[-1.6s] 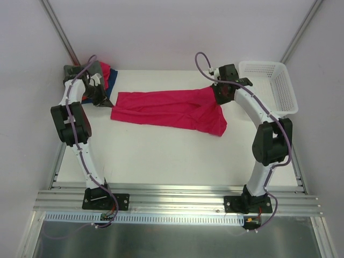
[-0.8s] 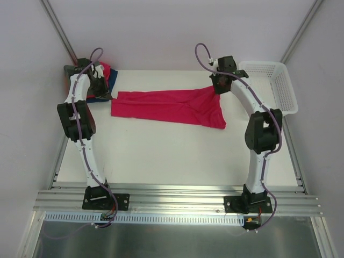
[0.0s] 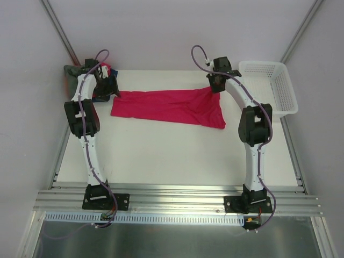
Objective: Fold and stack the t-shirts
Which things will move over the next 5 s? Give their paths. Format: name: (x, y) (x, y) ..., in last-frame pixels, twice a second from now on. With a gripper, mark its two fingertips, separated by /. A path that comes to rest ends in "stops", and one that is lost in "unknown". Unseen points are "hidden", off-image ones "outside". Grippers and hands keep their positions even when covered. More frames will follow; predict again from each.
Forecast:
robot's left gripper: (108, 100)/(120, 97) (109, 100)/(123, 95) (125, 104)/(138, 100) (134, 108)/(148, 106) (136, 110)/(149, 107) stops
robot's right gripper: (214, 92)/(216, 91) (209, 97)/(220, 93) (194, 107)/(198, 106) (198, 105)/(201, 105) (192, 107)/(195, 107) (192, 108)/(195, 107) (192, 110)/(196, 110) (195, 111)/(198, 111) (197, 108)/(197, 108) (196, 101)/(196, 101) (198, 107)/(201, 106)

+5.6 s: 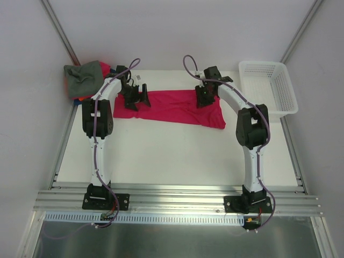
crimson t-shirt: (171, 107) (171, 107) (171, 107) (171, 107) (171, 107) (172, 107) (172, 107) (173, 108) (172, 108) (164, 109) (163, 109)
robot's left gripper: (138, 110)/(151, 106) (138, 110)/(151, 106) (138, 110)/(151, 106) (138, 110)/(151, 106) (138, 110)/(151, 106) (139, 111)/(151, 107) (141, 112)/(153, 108) (141, 112)/(154, 108) (136, 114)/(149, 109) (127, 112)/(139, 107) (127, 112)/(139, 108)
robot's right gripper: (198, 107)/(200, 107) (194, 109)/(197, 108) (194, 110)/(197, 110) (194, 112)/(197, 112) (195, 111)/(195, 111) (194, 99)/(194, 99) (187, 101)/(197, 98) (190, 101)/(199, 99) (192, 103)/(202, 101) (194, 107)/(203, 105) (192, 101)/(201, 99)

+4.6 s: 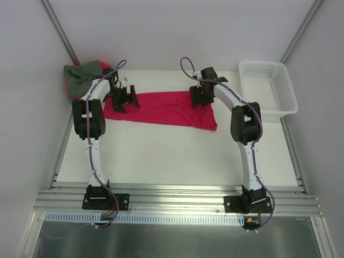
robot's right gripper: (194, 107)/(203, 105) (191, 100)/(201, 98) (190, 97)/(200, 96) (190, 94)/(200, 93) (187, 110)/(197, 109) (185, 102)/(195, 100) (184, 101)/(194, 99) (187, 109)/(197, 107) (186, 99)/(196, 97) (186, 105)/(196, 103) (189, 102)/(192, 102)

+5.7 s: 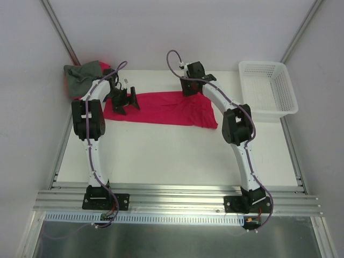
crimson t-shirt: (163, 109) (163, 109) (163, 109) (163, 109) (163, 109) (163, 109) (163, 109) (164, 110) (165, 112) (166, 115) (166, 118)
robot's left gripper: (127, 114)/(140, 109) (127, 113)/(140, 108) (127, 114)/(140, 109) (127, 114)/(140, 109) (128, 115)/(141, 111) (124, 113)/(138, 108) (117, 109)/(130, 103) (121, 113)/(134, 107) (121, 115)/(134, 109) (118, 127)/(131, 120) (113, 118)/(127, 111)
robot's right gripper: (184, 95)/(186, 94) (181, 96)/(186, 94) (182, 101)/(185, 100) (179, 100)/(180, 100) (172, 100)/(180, 97) (183, 106)/(197, 101) (192, 117)/(205, 114) (191, 123)/(204, 123) (197, 122)/(210, 124) (200, 126)/(214, 128) (203, 124)/(216, 126)

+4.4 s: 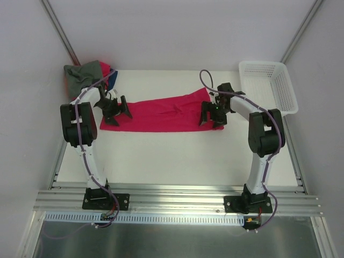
crimson t-shirt: (166, 114) (166, 118) (166, 118) (165, 118) (164, 119) (164, 119) (164, 119) (162, 116) (163, 116) (165, 121) (167, 126)
robot's left gripper: (118, 126)/(131, 118) (114, 122)/(128, 116) (112, 107)/(127, 101) (118, 118)/(132, 113) (114, 125)/(130, 121) (113, 110)/(128, 106) (115, 118)/(130, 114) (116, 126)/(131, 121) (124, 137)/(140, 134) (134, 152)/(150, 150) (143, 152)/(158, 153)
robot's right gripper: (200, 125)/(213, 127) (203, 128)/(217, 130) (196, 109)/(210, 110) (189, 112)/(202, 114) (188, 110)/(201, 111) (187, 106)/(200, 108) (184, 111)/(198, 112) (183, 109)/(197, 112) (181, 95)/(193, 98) (182, 89)/(194, 94) (177, 88)/(189, 92)

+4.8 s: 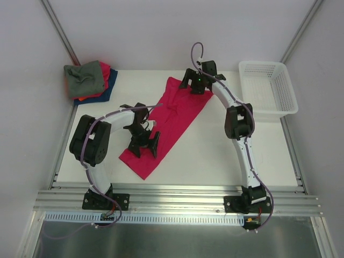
crimson t-shirt: (167, 126) (167, 126) (167, 126) (167, 126) (167, 125) (169, 124) (174, 125) stops
robot's left gripper: (140, 157)/(156, 157) (149, 120)/(164, 124) (137, 114)/(152, 113) (137, 122)/(152, 121) (136, 131)/(150, 128) (146, 149)/(161, 149) (143, 156)/(159, 156) (149, 158)/(164, 160) (154, 165)/(169, 169) (155, 164)/(169, 168) (142, 141)/(158, 142)
robot's right gripper: (179, 88)/(191, 93) (178, 87)/(190, 90) (182, 100)/(196, 102) (181, 107)/(195, 109) (180, 103)/(194, 106) (181, 98)/(193, 101) (183, 94)/(196, 99) (182, 92)/(194, 97) (180, 90)/(191, 95) (180, 92)/(192, 96) (186, 109)/(199, 110)

